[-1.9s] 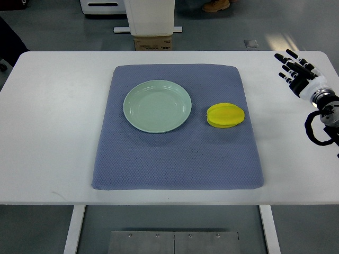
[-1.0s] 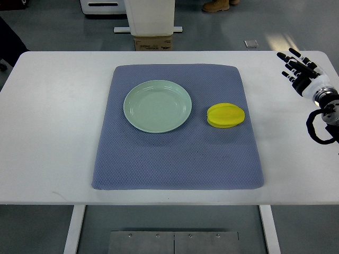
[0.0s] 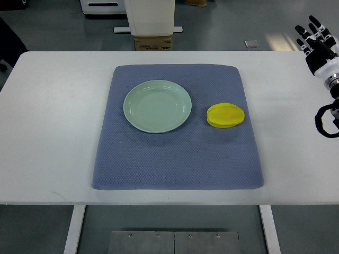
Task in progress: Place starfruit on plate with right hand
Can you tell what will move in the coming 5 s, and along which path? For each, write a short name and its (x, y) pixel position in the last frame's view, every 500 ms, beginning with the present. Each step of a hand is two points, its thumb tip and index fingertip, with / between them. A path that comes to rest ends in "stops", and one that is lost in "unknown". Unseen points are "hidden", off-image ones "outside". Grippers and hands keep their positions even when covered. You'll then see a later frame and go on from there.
right robot hand: (296, 27)/(310, 17) (288, 33)/(303, 18) (278, 41)/(292, 20) (274, 70)/(282, 45) (258, 98)/(258, 66) (241, 114)/(237, 82) (226, 125)/(220, 93) (218, 131)/(212, 100) (218, 135)/(211, 105) (218, 135)/(210, 107) (219, 134)/(211, 108)

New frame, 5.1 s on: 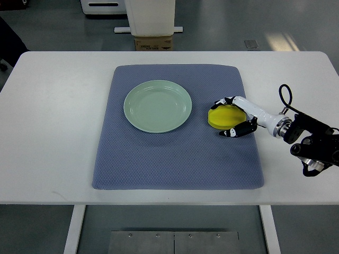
yellow starfruit: (227, 117) (225, 118) (225, 116) (239, 91) (248, 68) (214, 69) (185, 75) (177, 90) (176, 96) (179, 96) (173, 95)
right robot hand: (219, 133)/(211, 108) (217, 129)/(210, 107) (216, 126)/(209, 105) (229, 101)/(225, 79) (238, 77)/(235, 55) (204, 78)/(201, 56) (175, 84)/(172, 62) (167, 98)/(164, 77) (167, 104)/(164, 84) (170, 103)/(168, 82) (166, 97)/(164, 69)

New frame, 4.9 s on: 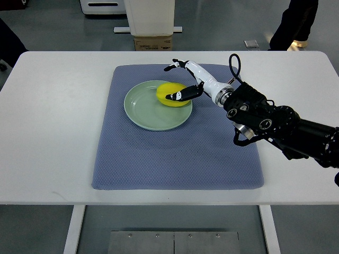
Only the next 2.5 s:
yellow starfruit: (174, 95) (166, 95) stops
right robot hand: (166, 97)/(164, 70) (166, 95)/(164, 64) (184, 76)/(190, 46) (220, 64)/(231, 42) (254, 50)/(266, 39) (258, 59)/(269, 52)

